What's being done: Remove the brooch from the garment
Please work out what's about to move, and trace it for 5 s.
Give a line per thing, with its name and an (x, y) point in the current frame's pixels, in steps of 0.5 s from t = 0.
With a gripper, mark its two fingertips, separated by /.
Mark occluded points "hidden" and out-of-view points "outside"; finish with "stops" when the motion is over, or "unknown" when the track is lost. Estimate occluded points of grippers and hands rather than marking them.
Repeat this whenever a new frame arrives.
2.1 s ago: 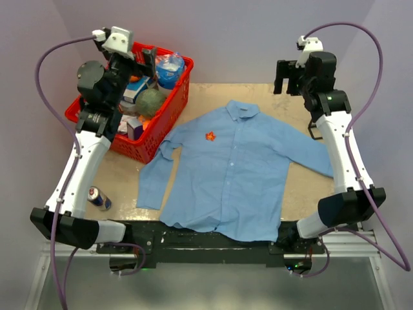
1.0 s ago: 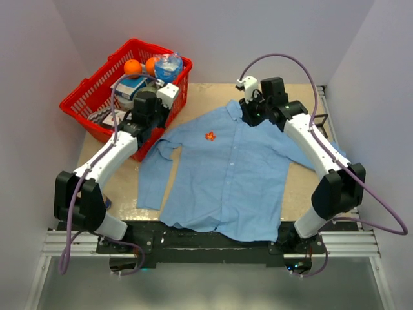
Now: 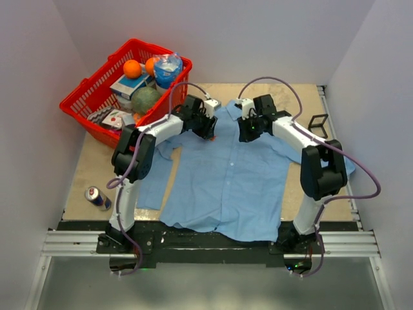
orange leaf-shaped brooch: (210, 136) (210, 136) (212, 137) (215, 137) (218, 140) (218, 140) (216, 139) (212, 138) (208, 138) (205, 136) (205, 136)
robot's left gripper: (207, 132)/(213, 136) (209, 132)/(215, 136) (211, 133)/(214, 134) (216, 132)/(218, 133) (218, 138)/(218, 138) (212, 136)/(212, 136) (203, 140)/(203, 140) (199, 141)/(199, 141) (199, 141)/(199, 141) (190, 138)/(197, 142) (194, 130)/(200, 136)
robot's right gripper: (240, 140)/(241, 140) (237, 144)/(239, 144) (237, 143)/(238, 143) (237, 143)/(239, 143) (228, 134)/(232, 131) (220, 146)/(225, 144) (216, 142)/(224, 140) (212, 140)/(218, 140) (208, 140)/(211, 140) (204, 134)/(207, 136) (202, 132)/(206, 134)

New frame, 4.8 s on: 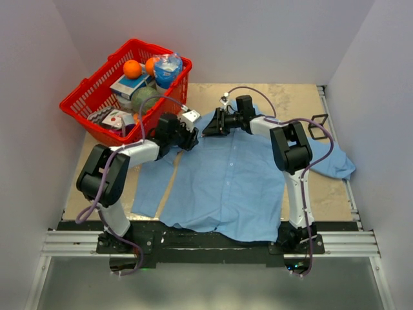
robot's left gripper: (191, 137)/(197, 142) (198, 130)/(203, 136) (202, 133)/(206, 137) (204, 132)/(204, 132) (208, 127)/(208, 127) (209, 138)/(209, 138) (208, 141)/(208, 141) stops
robot's right gripper: (202, 133)/(206, 135) (202, 132)/(206, 135) (202, 132)/(207, 135) (204, 132)/(209, 135) (213, 132)/(218, 134) (226, 138)/(231, 137) (224, 142)/(229, 140) (218, 137)/(224, 134) (214, 138)/(220, 133) stops

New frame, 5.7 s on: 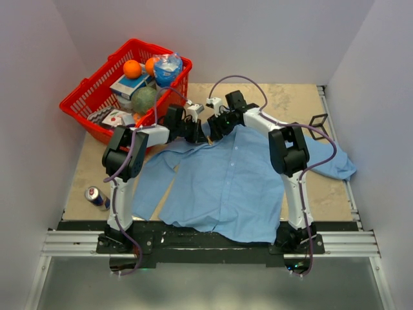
orange leaf-shaped brooch: (210, 140) (211, 139) (212, 138) hidden hidden hidden (231, 139) (230, 149) stops
robot's left gripper: (207, 141)/(207, 141) (207, 141)/(207, 141) (209, 139)/(209, 139) (209, 134)/(209, 134) (207, 122)/(207, 122) (219, 106)/(220, 106) (228, 140)/(228, 140) (226, 149)/(226, 149) (226, 143)/(226, 143) (228, 145)/(228, 145) (229, 146)/(229, 146)
robot's right gripper: (211, 140)/(217, 134) (213, 140)/(219, 134) (223, 144)/(230, 138) (229, 144)/(236, 139) (233, 144)/(240, 142) (234, 144)/(242, 141) (239, 142)/(246, 137) (238, 148)/(244, 142) (235, 152)/(240, 147) (232, 151)/(237, 146) (233, 148)/(238, 143)

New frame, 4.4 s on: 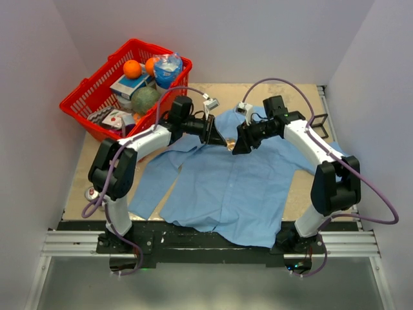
orange leaf-shaped brooch: (231, 145) (231, 146) (232, 145) (233, 145) (233, 146) (232, 147) (225, 144) (219, 140) (213, 140) (205, 142) (196, 143)
robot's left gripper: (227, 144)/(227, 144) (229, 146)/(229, 146) (230, 145)/(230, 145) (231, 145)/(231, 145) (231, 146)/(231, 146) (229, 148)/(229, 148) (224, 141)/(224, 142) (214, 139)/(214, 139) (215, 132)/(215, 132) (200, 148)/(200, 148) (191, 146)/(191, 146)
robot's right gripper: (233, 153)/(237, 148) (233, 149)/(238, 143) (234, 148)/(239, 142) (235, 146)/(240, 140) (234, 146)/(240, 140) (244, 133)/(250, 126) (255, 125)/(261, 122) (254, 122)/(260, 120) (251, 133)/(258, 132) (260, 139)/(264, 137) (237, 136)/(240, 133)

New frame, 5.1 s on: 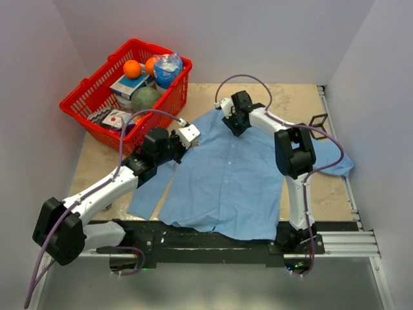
orange leaf-shaped brooch: (195, 143) (197, 137) (201, 135) (209, 132) (223, 145) (236, 144) (238, 140) (237, 139) (237, 139) stops
light blue button-up shirt: (226, 169) (218, 170) stops
robot's left gripper: (190, 145)/(190, 145) (192, 139)/(192, 140) (197, 137)/(197, 137) (204, 135)/(204, 135) (218, 145)/(218, 145) (235, 145)/(235, 145) (235, 141)/(235, 142) (235, 141)/(235, 141) stops
robot's right gripper: (233, 135)/(236, 132) (219, 138)/(223, 135) (255, 101)/(262, 97) (259, 112)/(268, 109) (246, 129)/(249, 130) (246, 138)/(248, 140) (245, 145)/(249, 147) (242, 141)/(244, 144) (241, 141)/(243, 144) (240, 140)/(241, 142) (241, 139)/(241, 140)

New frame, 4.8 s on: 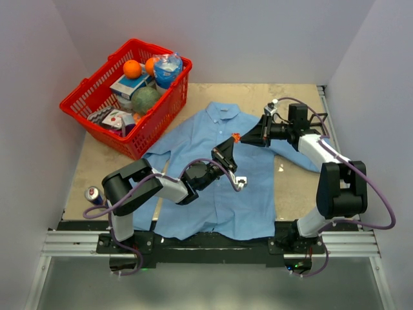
orange leaf-shaped brooch: (236, 137) (236, 134) (255, 117) (301, 117) (320, 128) (322, 126) (323, 125) (321, 126) (319, 127) (316, 125) hidden
robot's left gripper: (234, 139)/(234, 139) (232, 136)/(232, 140) (224, 133)/(225, 140) (219, 133)/(220, 140) (212, 136)/(213, 144) (209, 140)/(211, 147) (210, 142)/(211, 149) stops
robot's right gripper: (240, 139)/(241, 141) (241, 137)/(241, 137) (261, 120)/(261, 120) (305, 122)/(305, 122) (321, 133)/(321, 133) (323, 131)/(323, 131) (323, 127)/(323, 128) (322, 128)/(322, 128) (319, 128)/(319, 128) stops

